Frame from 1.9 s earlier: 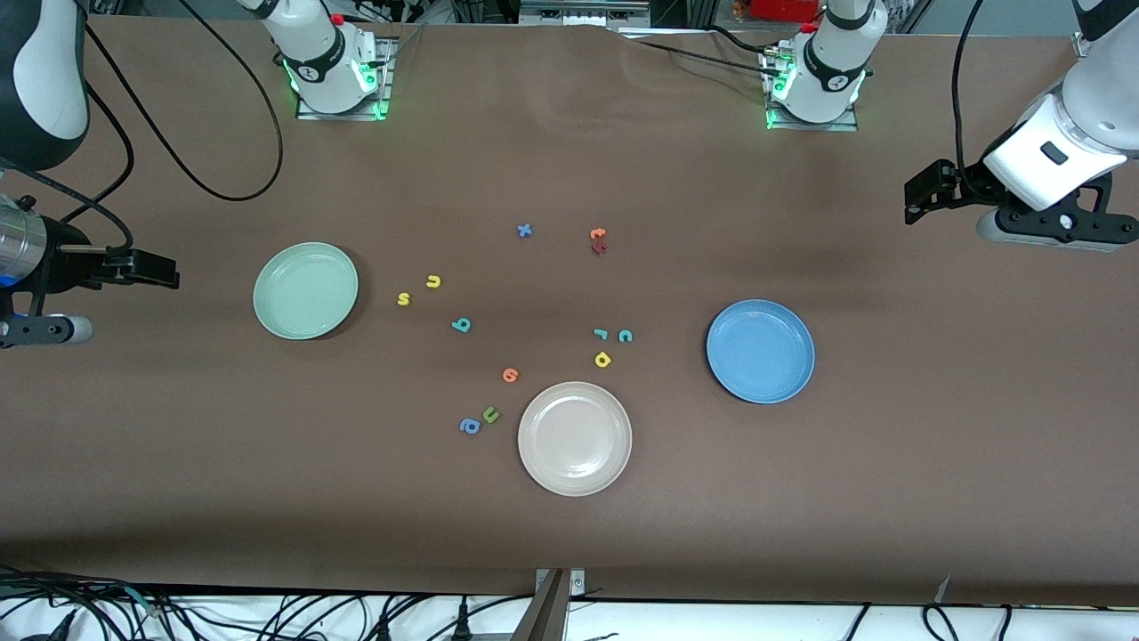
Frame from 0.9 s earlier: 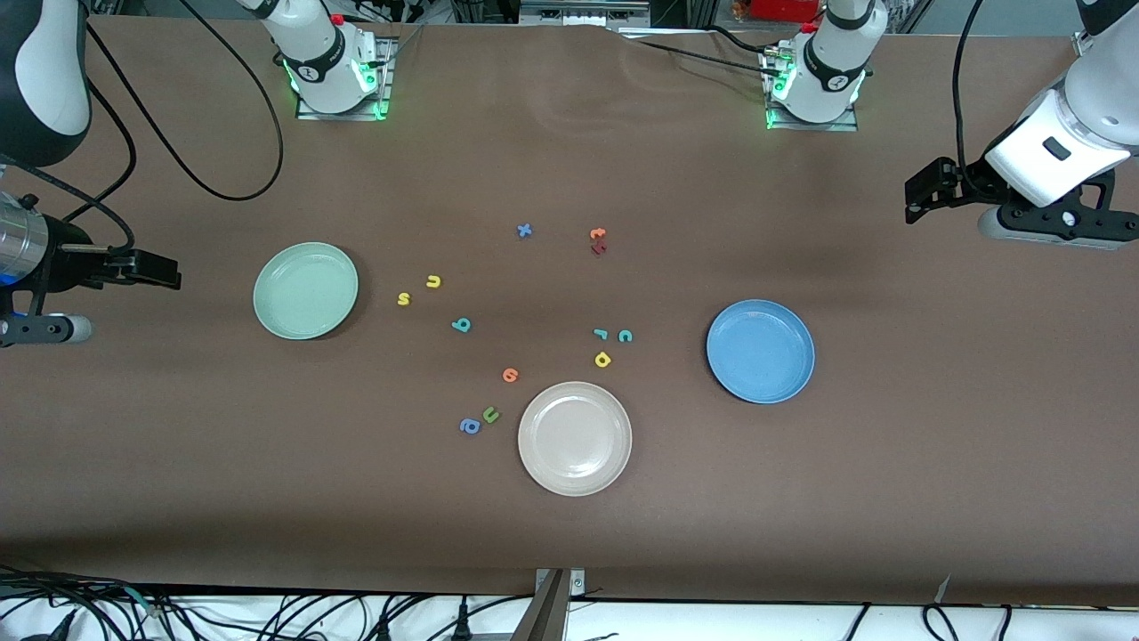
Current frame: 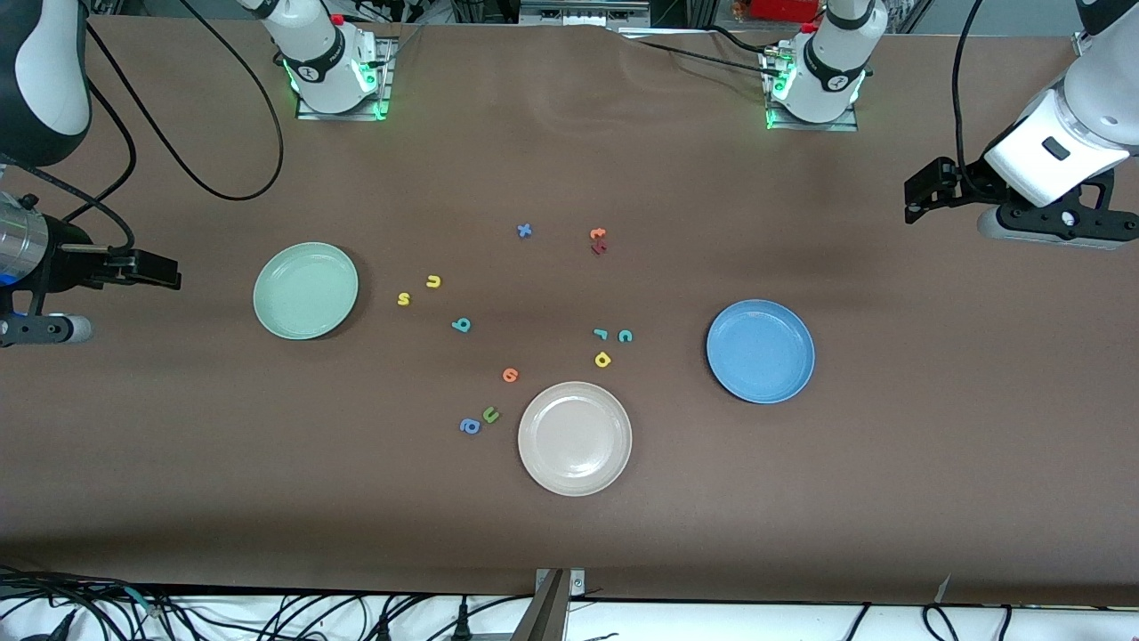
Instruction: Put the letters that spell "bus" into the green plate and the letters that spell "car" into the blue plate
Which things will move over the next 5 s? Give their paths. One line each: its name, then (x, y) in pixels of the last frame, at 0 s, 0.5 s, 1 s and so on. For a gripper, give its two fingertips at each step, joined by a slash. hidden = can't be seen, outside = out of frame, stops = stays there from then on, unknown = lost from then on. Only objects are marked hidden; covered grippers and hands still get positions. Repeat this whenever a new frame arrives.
robot's left gripper: (909, 216)/(981, 224) (907, 216)/(980, 224) (906, 216)/(978, 224) (906, 216)/(978, 224) (904, 215)/(977, 223) (904, 215)/(976, 223) (904, 214)/(976, 222) (904, 213)/(976, 221) (865, 227)/(933, 238) (769, 302)/(827, 318) (677, 348)/(725, 369)
robot's right gripper: (107, 283)/(177, 283) (107, 283)/(177, 283) (107, 282)/(177, 283) (109, 282)/(179, 282) (111, 282)/(180, 282) (114, 281)/(183, 282) (114, 281)/(183, 282) (156, 281)/(223, 287) (258, 293)/(314, 304) (332, 302)/(380, 313) (374, 292)/(417, 301)

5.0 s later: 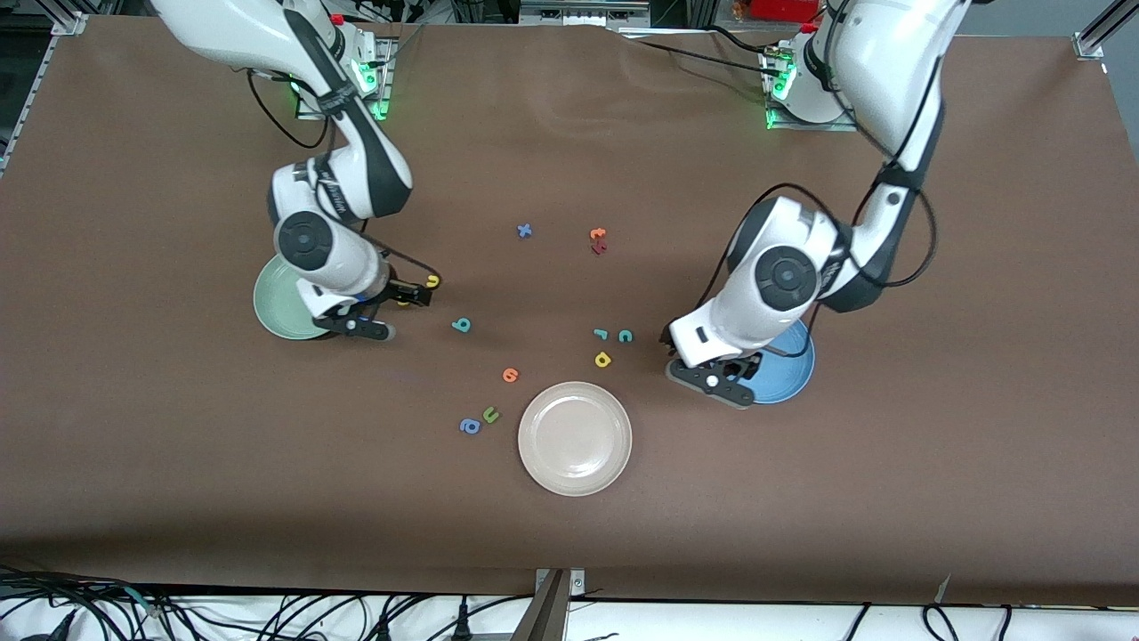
teal letter c: (625, 335) hidden hidden hidden hidden hidden hidden hidden (767, 370) stops
robot's left gripper: (673, 350)/(721, 370) (622, 337)/(663, 360) (622, 330)/(646, 344) (617, 323)/(641, 338) (617, 330)/(637, 342) (621, 334)/(632, 342) (670, 345)/(683, 352) (752, 353)/(774, 364) (674, 326)/(719, 345) (600, 319)/(646, 331) (571, 328)/(616, 340)
robot's right gripper: (377, 292)/(420, 301) (391, 299)/(431, 308) (396, 301)/(427, 308) (405, 304)/(416, 306) (358, 291)/(369, 294) (269, 290)/(281, 291) (266, 293)/(289, 295) (324, 276)/(369, 287) (395, 273)/(435, 289) (413, 270)/(448, 284) (418, 272)/(447, 284)

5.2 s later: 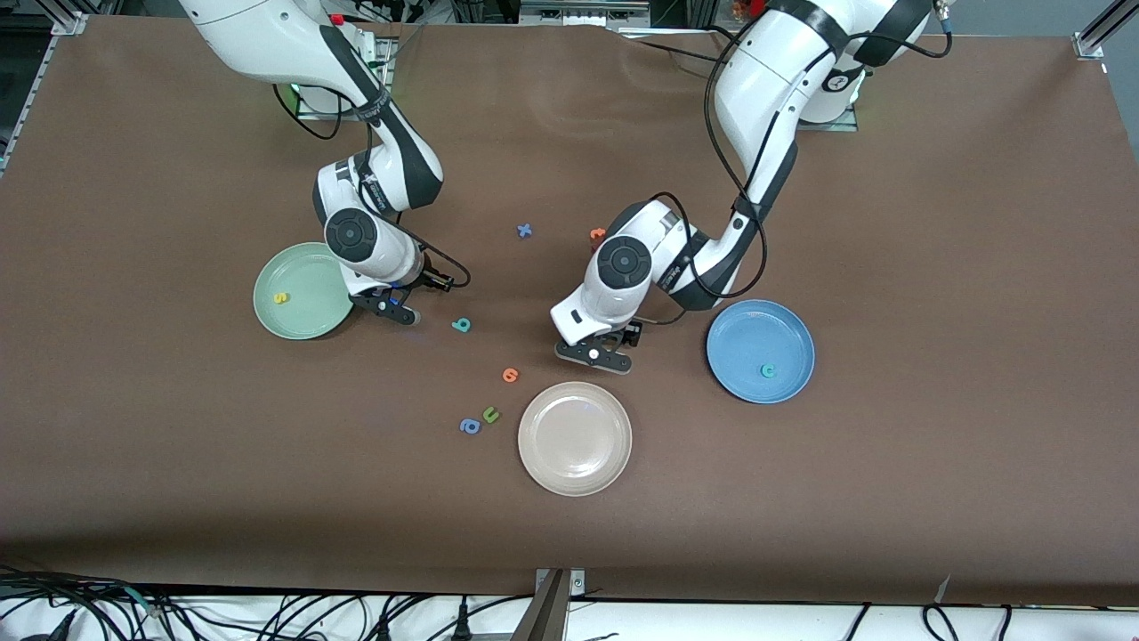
robot's left gripper: (572, 330)/(615, 341) (579, 327)/(610, 337) (590, 328)/(603, 332) (625, 332)/(639, 335) (728, 342)/(743, 346) (698, 331)/(743, 347) (623, 339)/(667, 363) (594, 344)/(630, 373) (588, 341)/(618, 367) (594, 350)/(607, 362) (622, 366)/(633, 375)
robot's right gripper: (422, 276)/(444, 284) (428, 276)/(439, 281) (345, 274)/(358, 278) (299, 274)/(313, 277) (299, 275)/(342, 285) (391, 281)/(433, 300) (438, 307)/(476, 328) (444, 314)/(478, 333) (449, 318)/(478, 334) (458, 323)/(475, 332) (453, 319)/(467, 326)

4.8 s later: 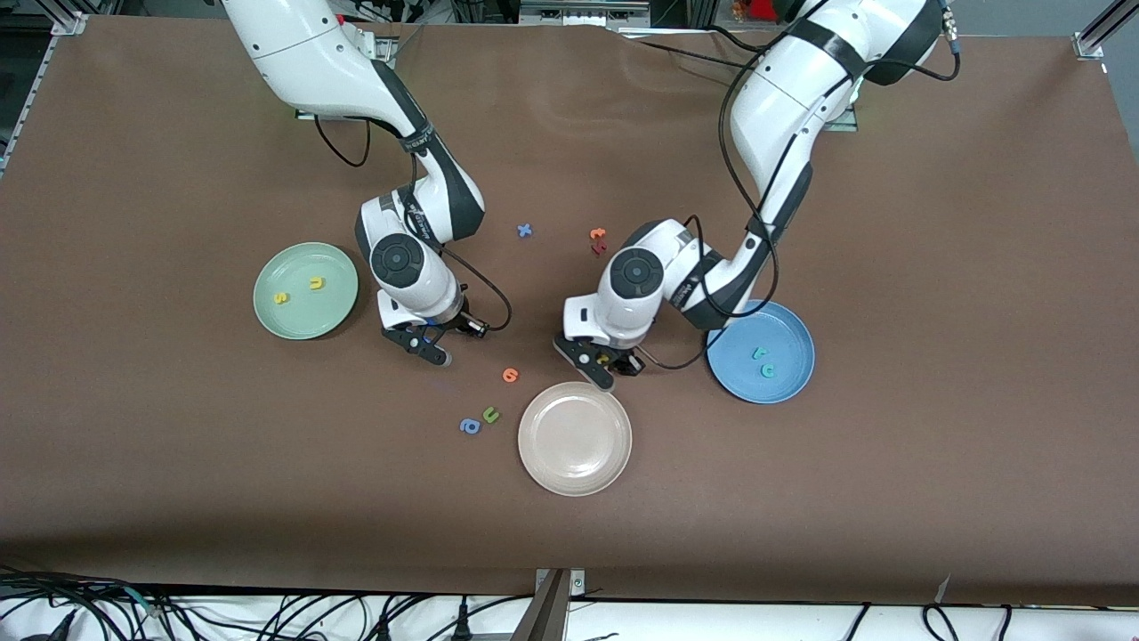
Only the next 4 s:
yellow letter a: (602, 360) hidden hidden hidden (749, 383) stops
robot's left gripper: (601, 356)/(611, 365) (662, 367)/(674, 376) (748, 363)/(760, 373) (745, 339)/(778, 366) (753, 308)/(803, 334) (856, 269)/(925, 283) (918, 232)/(989, 240) (913, 225)/(984, 232) (916, 216)/(988, 221)
robot's right gripper: (460, 323)/(474, 331) (389, 308)/(404, 314) (274, 274)/(290, 276) (280, 262)/(295, 264) (252, 263)/(297, 270) (185, 254)/(244, 260) (142, 250)/(209, 254) (137, 254)/(204, 258) (110, 253)/(179, 255)

